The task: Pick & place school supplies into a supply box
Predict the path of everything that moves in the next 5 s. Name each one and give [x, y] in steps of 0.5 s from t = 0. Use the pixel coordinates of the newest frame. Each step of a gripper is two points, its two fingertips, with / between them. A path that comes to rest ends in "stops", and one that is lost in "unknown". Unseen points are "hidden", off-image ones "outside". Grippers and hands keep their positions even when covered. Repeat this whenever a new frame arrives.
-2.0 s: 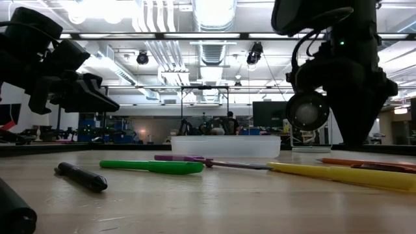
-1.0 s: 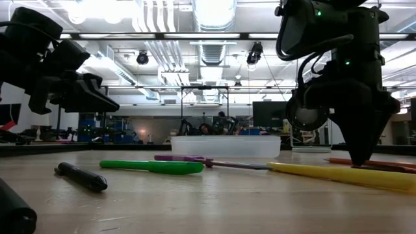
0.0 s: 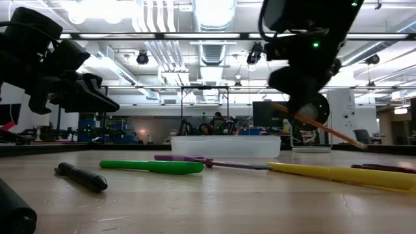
orange pencil: [318, 126] [255, 106] [239, 114] [226, 121] hidden hidden hidden hidden hidden hidden hidden
robot's right gripper: [290, 113]/[290, 113] [238, 95]/[238, 95] [204, 115]/[204, 115] [210, 115]/[210, 115] [211, 117]/[212, 114] [215, 115]/[216, 112] [205, 80]/[206, 77] [246, 53]/[249, 54] [274, 62]/[276, 63] [287, 114]/[291, 114] [285, 140]/[288, 140]

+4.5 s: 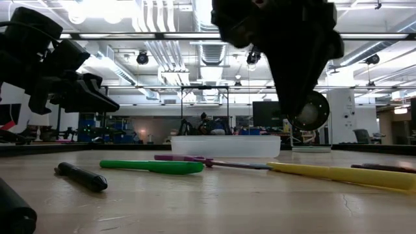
yellow highlighter: [348, 175] [348, 175] [348, 175] [345, 172] [344, 171] [338, 169] [305, 158] [257, 135] [236, 121] [232, 123] [234, 129]
dark brown pen: [395, 170] [395, 170] [395, 170] [407, 170] [411, 170] stops
robot's right gripper: [287, 114]/[291, 114] [285, 140]/[288, 140] [290, 162]/[293, 161] [294, 170]/[298, 169] [294, 175]/[297, 174] [294, 176]/[295, 176] [269, 160]/[269, 160] [230, 129]/[230, 129] [213, 111]/[213, 111] [217, 118]/[217, 117] [218, 120]/[219, 118]

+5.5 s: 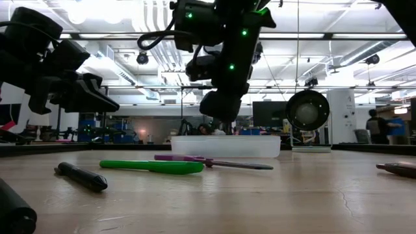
dark brown pen: [411, 170] [411, 170] [411, 170] [411, 170] [411, 170] [411, 170] [411, 170] [411, 170] [410, 171] [394, 166] [367, 157]
robot's right gripper: [222, 119]/[223, 117] [224, 120]/[225, 119] [240, 115]/[243, 115] [280, 106]/[286, 108] [378, 96]/[387, 96] outside outside outside outside outside outside

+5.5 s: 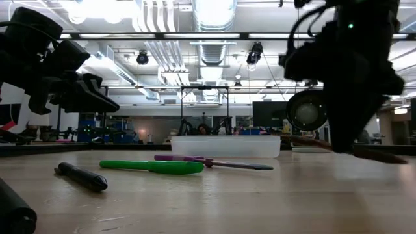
dark brown pen: [340, 148] [299, 138] [253, 114] [224, 103] [217, 106] [217, 106] [217, 106] [217, 106] [218, 114] [214, 150] [214, 150]
robot's right gripper: [340, 152]/[340, 152] [292, 140]/[292, 140] [258, 114]/[258, 113] [230, 106]/[230, 106] [222, 109]/[222, 109] [220, 109]/[220, 108] [220, 109]/[220, 108] [220, 109]/[221, 108] [220, 110]/[221, 108] [218, 109]/[220, 105] [213, 110]/[215, 108]

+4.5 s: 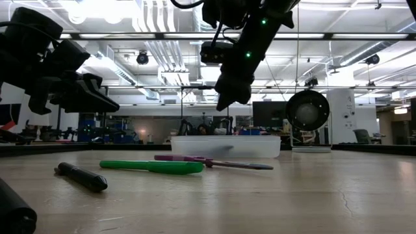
robot's left gripper: [117, 109]/[115, 110] [117, 109]/[115, 110] [117, 109]/[115, 110] [117, 109]/[115, 110] [117, 109]/[115, 110] [117, 109]/[115, 110] [117, 109]/[115, 110] [117, 109]/[115, 111] [117, 109]/[115, 111] [122, 98]/[121, 98] [125, 89]/[125, 88]
robot's right gripper: [218, 109]/[220, 105] [213, 110]/[215, 108] [214, 110]/[213, 110] [246, 62]/[243, 64] [294, 23]/[290, 25] [329, 5]/[324, 9] [343, 8]/[339, 11] [333, 43]/[328, 44] [332, 62]/[329, 62] [332, 67]/[327, 67] [332, 67]/[328, 67]

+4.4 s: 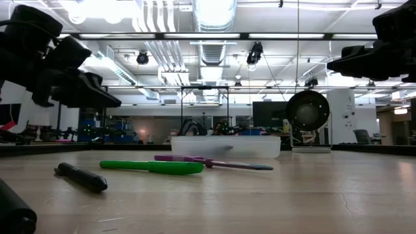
robot's left gripper: [120, 104]/[118, 105] [125, 91]/[124, 90] [136, 57]/[136, 55] [155, 31]/[154, 27] [166, 31]/[164, 26] [128, 5]/outside [108, 40]/[101, 35] [119, 89]/[112, 87] [121, 121]/[113, 121] [138, 135]/[132, 136] [135, 147]/[129, 148]

